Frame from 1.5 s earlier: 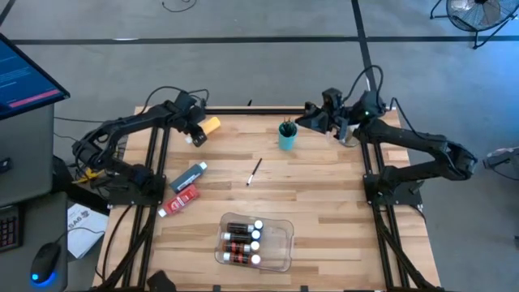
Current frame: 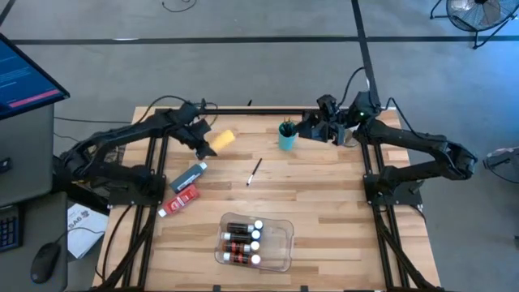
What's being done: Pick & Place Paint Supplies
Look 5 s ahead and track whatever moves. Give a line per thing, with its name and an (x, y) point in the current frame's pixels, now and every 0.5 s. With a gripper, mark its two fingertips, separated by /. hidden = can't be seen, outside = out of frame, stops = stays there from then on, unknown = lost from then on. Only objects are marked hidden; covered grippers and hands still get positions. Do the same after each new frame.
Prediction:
yellow paint bottle: (217, 144) (228, 157) (239, 169) (242, 172) (242, 171) (242, 170) (242, 169) (242, 167) (236, 163) (227, 158) (210, 161)
robot's left gripper: (212, 149)/(214, 153) (225, 173)/(226, 176) (236, 179)/(236, 183) (237, 178)/(238, 182) (239, 177)/(239, 180) (242, 175)/(242, 179) (243, 174)/(243, 177) (243, 173)/(243, 177) (232, 138)/(232, 144) (218, 120)/(217, 126) (201, 112)/(199, 119)
robot's right gripper: (298, 133)/(290, 129) (290, 145)/(287, 141) (274, 159)/(271, 151) (259, 170)/(257, 160) (255, 171)/(254, 161) (255, 171)/(255, 160) (256, 173)/(256, 162) (256, 172)/(256, 164) (253, 170)/(254, 163) (242, 160)/(242, 154) (220, 168)/(220, 160)

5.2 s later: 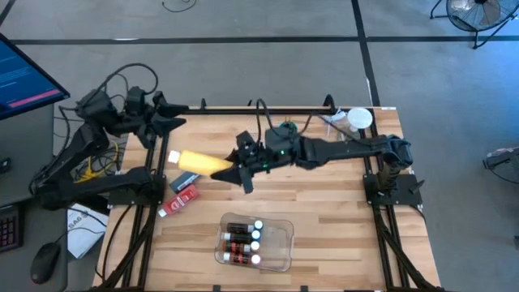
yellow paint bottle: (201, 164) (230, 147) (245, 148) (245, 151) (243, 152) (242, 151) (243, 150) (241, 152) (232, 159) (231, 182) (250, 213)
robot's left gripper: (191, 109)/(189, 116) (197, 115)/(193, 122) (229, 113)/(224, 119) (231, 127)/(226, 134) (239, 139)/(234, 147) (242, 141)/(239, 149) (244, 140)/(241, 147) (245, 141)/(243, 146) (232, 142)/(231, 147) (226, 174)/(226, 180) (253, 207)/(254, 214)
robot's right gripper: (212, 173)/(213, 166) (228, 162)/(225, 157) (247, 161)/(244, 156) (244, 165)/(242, 159) (243, 165)/(241, 160) (243, 165)/(241, 159) (242, 164)/(241, 159) (242, 166)/(240, 159) (242, 170)/(240, 161) (278, 161)/(276, 145) (299, 170)/(303, 157)

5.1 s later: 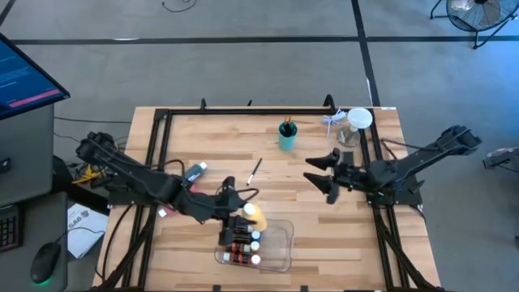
yellow paint bottle: (255, 217) (267, 223) (272, 234) (273, 227) (273, 228) stops
robot's left gripper: (256, 209)/(256, 216) (269, 218)/(267, 225) (276, 229)/(274, 236) (277, 223)/(275, 230) (276, 224)/(275, 230) (277, 225)/(275, 231) (278, 226)/(276, 232) (278, 227)/(276, 233) (279, 224)/(276, 234) (278, 224)/(275, 238) (272, 207)/(270, 223)
robot's right gripper: (303, 174)/(305, 161) (303, 179)/(305, 166) (295, 185)/(298, 171) (291, 185)/(296, 172) (290, 187)/(294, 174) stops

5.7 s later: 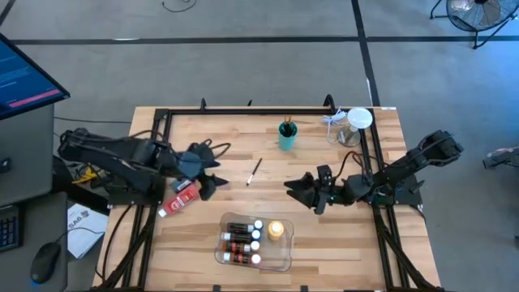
blue-gray paint bottle: (187, 178) (187, 178) (187, 178) (187, 178) (187, 178) (187, 178) (188, 177) (189, 173) (191, 169) (204, 180) (225, 201)
robot's left gripper: (222, 167)/(227, 178) (193, 156)/(199, 166) (190, 159)/(194, 169) (196, 160)/(200, 170) (197, 159)/(202, 168) (190, 167)/(195, 176) (193, 168)/(198, 177) (194, 168)/(198, 177) (197, 167)/(199, 171) (200, 158)/(202, 161) (225, 186)/(226, 191)
robot's right gripper: (286, 191)/(284, 184) (278, 154)/(275, 148) (270, 140)/(270, 135) (268, 144)/(268, 139) (267, 150)/(268, 144) (267, 150)/(268, 144) (267, 150)/(268, 143) (267, 150)/(268, 143) (266, 152)/(267, 145) (279, 162)/(273, 153) (318, 177)/(307, 164)

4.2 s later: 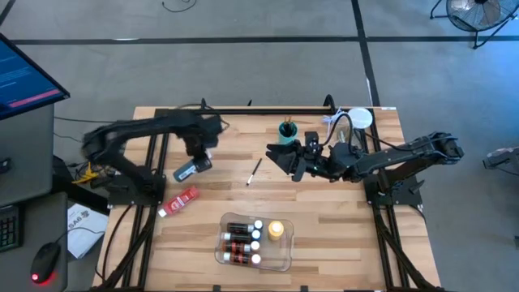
blue-gray paint bottle: (191, 167) (213, 188) (237, 211) (270, 238) (270, 251) (271, 253) (274, 248) stops
robot's left gripper: (199, 160)/(201, 164) (206, 163)/(208, 167) (243, 205)/(244, 211) (274, 230)/(275, 238) (272, 248)/(274, 255) (276, 248)/(279, 255) (276, 244)/(278, 251) stops
robot's right gripper: (266, 152)/(267, 146) (292, 165)/(284, 155) (325, 185)/(316, 171) (320, 203)/(316, 187) (316, 202)/(316, 186) (307, 207)/(309, 192) stops

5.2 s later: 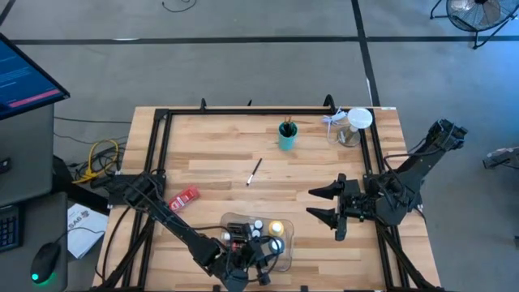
robot's left gripper: (278, 242)/(280, 248) (277, 242)/(280, 248) (277, 242)/(280, 248) (274, 241)/(276, 247) (274, 241)/(277, 248) (273, 240)/(277, 252) (268, 239)/(273, 252) (255, 211)/(260, 224) (240, 188)/(244, 198) (192, 179)/(196, 187) (176, 191)/(180, 197)
robot's right gripper: (307, 208)/(309, 192) (307, 208)/(309, 192) (307, 208)/(309, 192) (307, 209)/(309, 193) (307, 209)/(309, 193) (307, 209)/(309, 192) (307, 208)/(309, 193) (307, 210)/(308, 196) (302, 207)/(302, 196) (285, 176)/(287, 169) (282, 157)/(285, 152)

